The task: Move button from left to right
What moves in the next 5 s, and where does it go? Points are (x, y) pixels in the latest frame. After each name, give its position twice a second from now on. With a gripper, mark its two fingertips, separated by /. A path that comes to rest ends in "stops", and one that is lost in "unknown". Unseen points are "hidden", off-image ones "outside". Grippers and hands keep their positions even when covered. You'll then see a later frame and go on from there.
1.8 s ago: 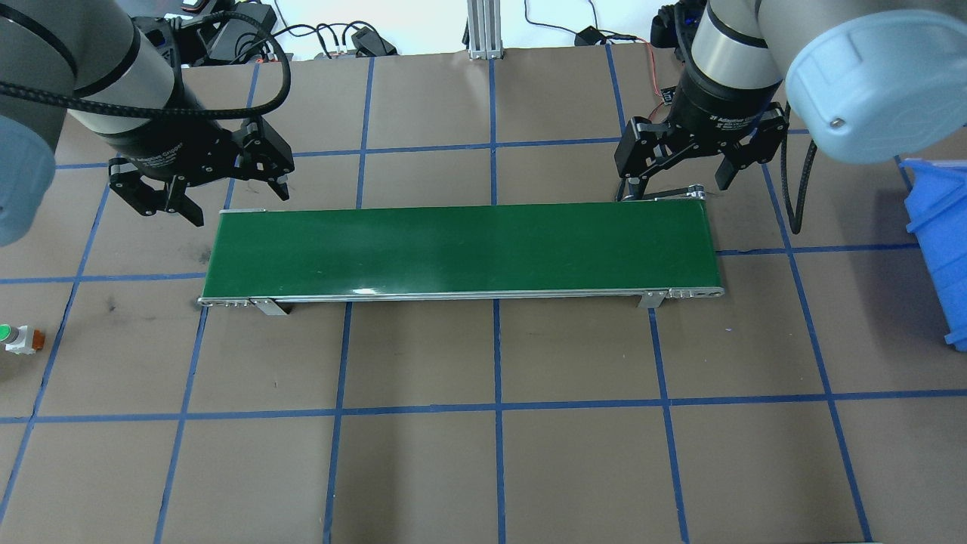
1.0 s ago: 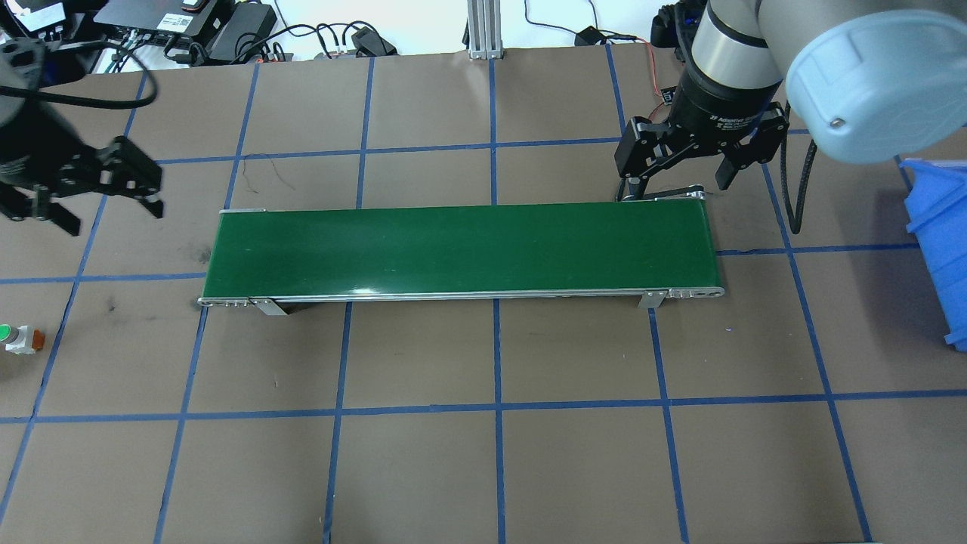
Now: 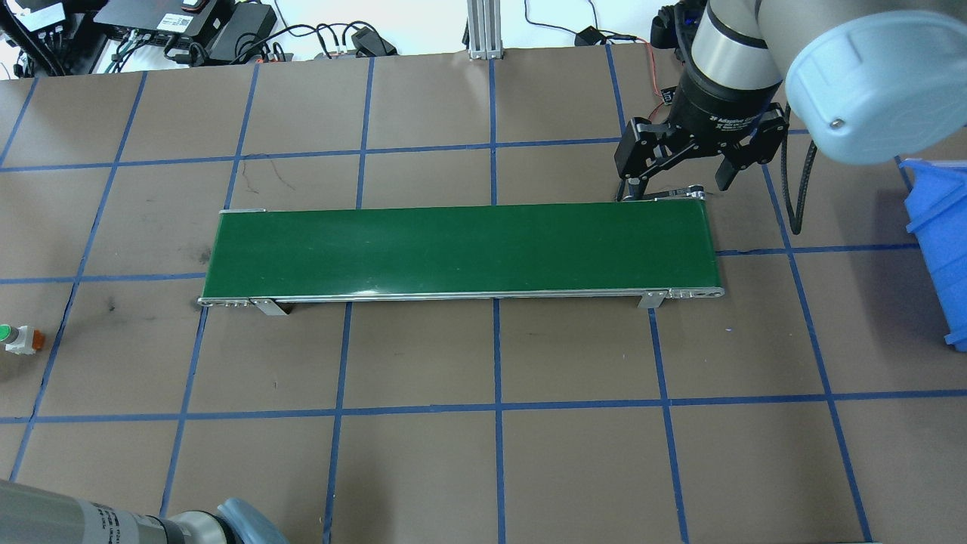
green push button: (20, 338) (20, 338) (20, 338) (20, 338) (20, 338) (20, 338) (24, 341) (27, 330) (48, 299) (90, 254) (161, 217)
left gripper: outside outside (0, 340)/(33, 319) (0, 345)/(44, 324) (0, 349)/(43, 330) (0, 353)/(44, 335) (11, 356)/(37, 345) (13, 345)/(38, 335) (36, 314)/(61, 302) (84, 270)/(106, 253) (160, 236)/(181, 216)

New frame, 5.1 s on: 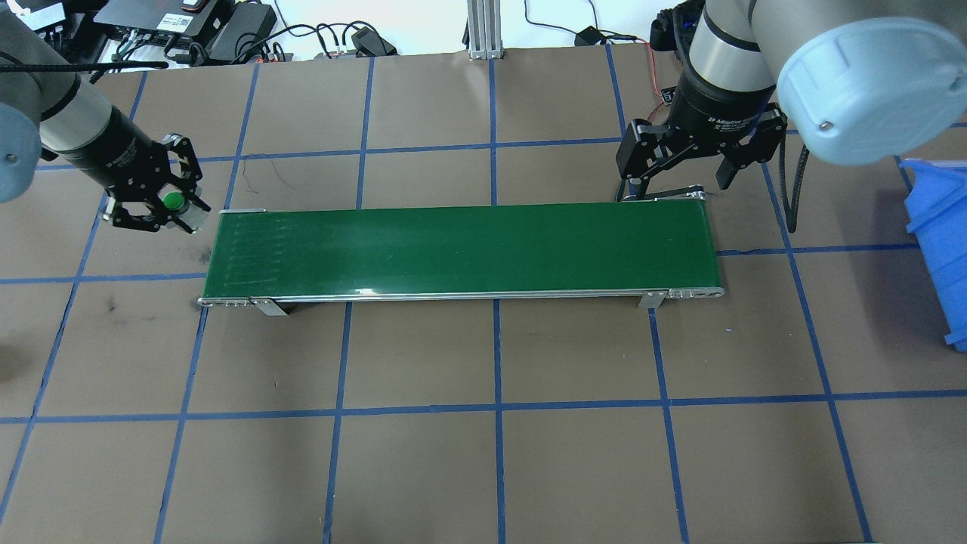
green push button: (184, 209) (242, 221) (262, 232) (268, 227) (272, 232) (274, 242) (294, 247) (327, 247) (358, 245) (395, 245) (425, 245)
left gripper: (184, 228)/(205, 209) (247, 236)/(260, 215) (268, 246)/(278, 225) (274, 241)/(285, 220) (279, 246)/(289, 225) (279, 259)/(289, 235) (271, 272)/(288, 228) (246, 278)/(276, 224) (196, 269)/(247, 224) (180, 232)/(249, 195) (172, 167)/(261, 134)
right gripper: (633, 195)/(721, 187) (633, 195)/(721, 187) (635, 196)/(722, 190) (635, 196)/(722, 190) (635, 196)/(722, 190) (635, 196)/(722, 190) (635, 196)/(722, 190) (630, 194)/(716, 188) (622, 189)/(700, 183) (611, 198)/(679, 190) (609, 212)/(675, 204)

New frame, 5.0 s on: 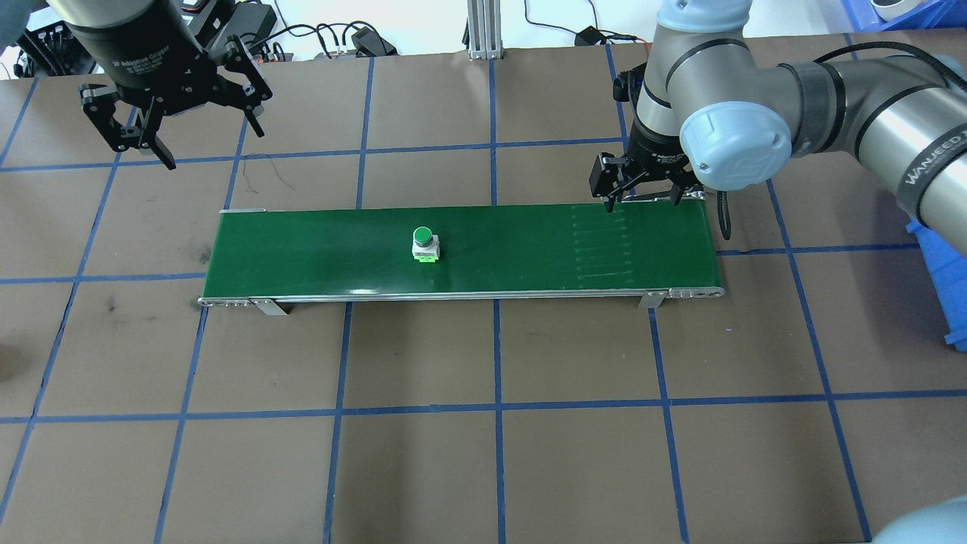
green push button: (425, 245) (472, 243) (509, 242) (535, 242) (574, 241) (617, 233) (721, 198) (799, 171) hidden hidden hidden
left gripper: (172, 168)/(261, 134) (163, 143)/(261, 119) (164, 134)/(263, 110) (154, 130)/(255, 106) (152, 130)/(253, 106) stops
right gripper: (609, 212)/(675, 204) (602, 213)/(669, 209) (575, 219)/(638, 227) (556, 213)/(618, 225) (561, 228)/(619, 236) (597, 234)/(639, 233) (703, 205)/(733, 194) (780, 178)/(808, 163) outside outside outside

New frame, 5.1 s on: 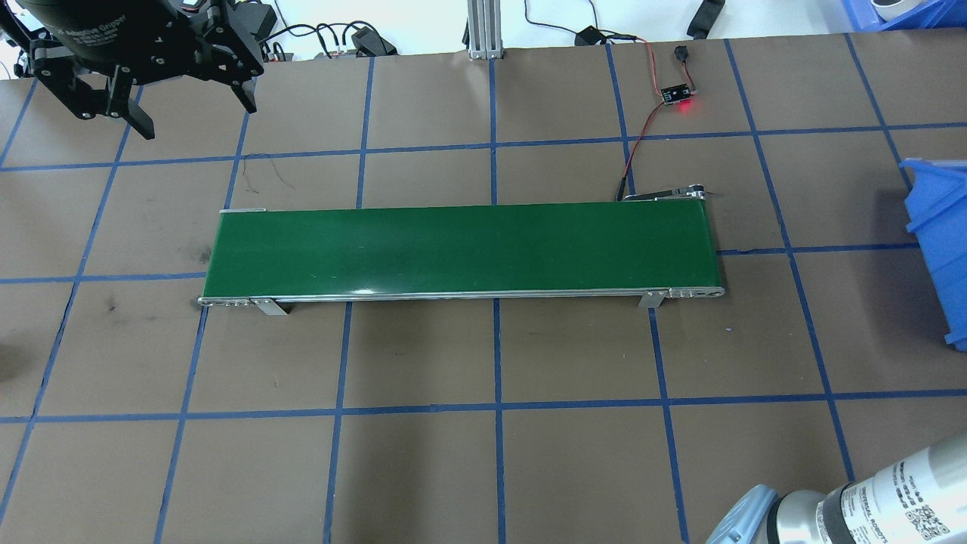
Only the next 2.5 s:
left gripper: (151, 138)/(254, 110) (154, 148)/(255, 123) (154, 159)/(256, 133) stops
right gripper: outside outside (938, 172)/(960, 151) (736, 165)/(818, 146) (640, 158)/(723, 145) (632, 159)/(715, 145)

